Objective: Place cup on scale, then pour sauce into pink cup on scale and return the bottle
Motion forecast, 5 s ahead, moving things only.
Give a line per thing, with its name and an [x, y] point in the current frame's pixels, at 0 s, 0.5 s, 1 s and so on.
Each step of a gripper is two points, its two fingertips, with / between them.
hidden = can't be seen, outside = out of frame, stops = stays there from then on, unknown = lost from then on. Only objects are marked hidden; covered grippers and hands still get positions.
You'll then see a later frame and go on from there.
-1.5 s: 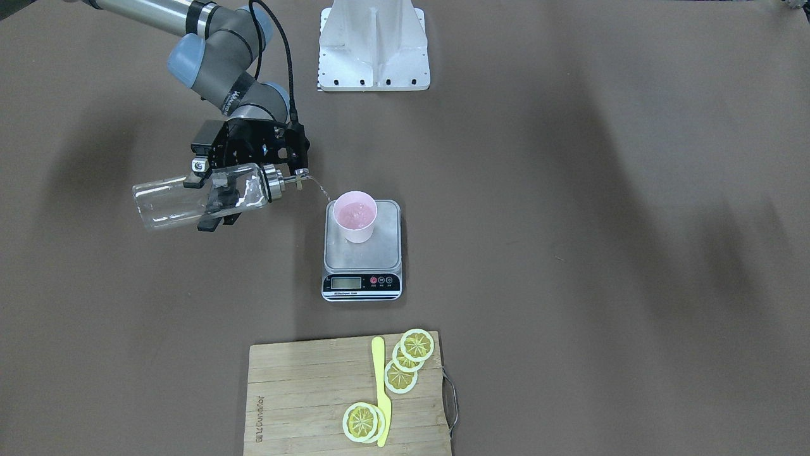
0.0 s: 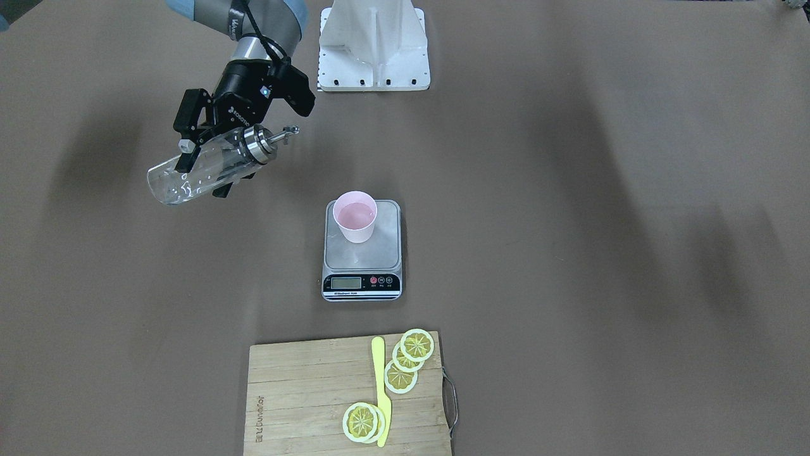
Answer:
clear glass bottle with metal spout: [214, 165] [223, 167] [233, 170] [202, 179] [139, 194] [120, 218] [105, 242] [114, 256] [127, 252] [139, 246] [149, 242]
black two-finger gripper: [181, 168]/[219, 194] [194, 179]/[237, 192] [207, 189]/[255, 191] [181, 201]/[231, 196] [123, 215]/[173, 208] [104, 239]/[153, 231] [90, 262]/[137, 255] [98, 275]/[144, 270] [110, 271]/[154, 266] [122, 264]/[165, 260] [132, 260]/[174, 256]

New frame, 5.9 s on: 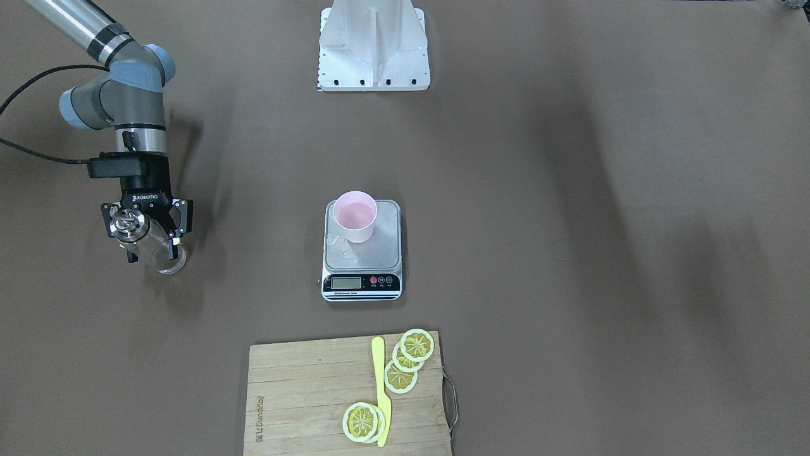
black two-finger gripper: [133, 260]/[175, 256] [128, 258]/[178, 255] [124, 257]/[180, 254] [125, 251]/[184, 247] [128, 240]/[187, 235] [126, 213]/[182, 206] [125, 185]/[178, 178] [79, 201]/[115, 193] [33, 218]/[53, 209] [0, 229]/[9, 220] outside

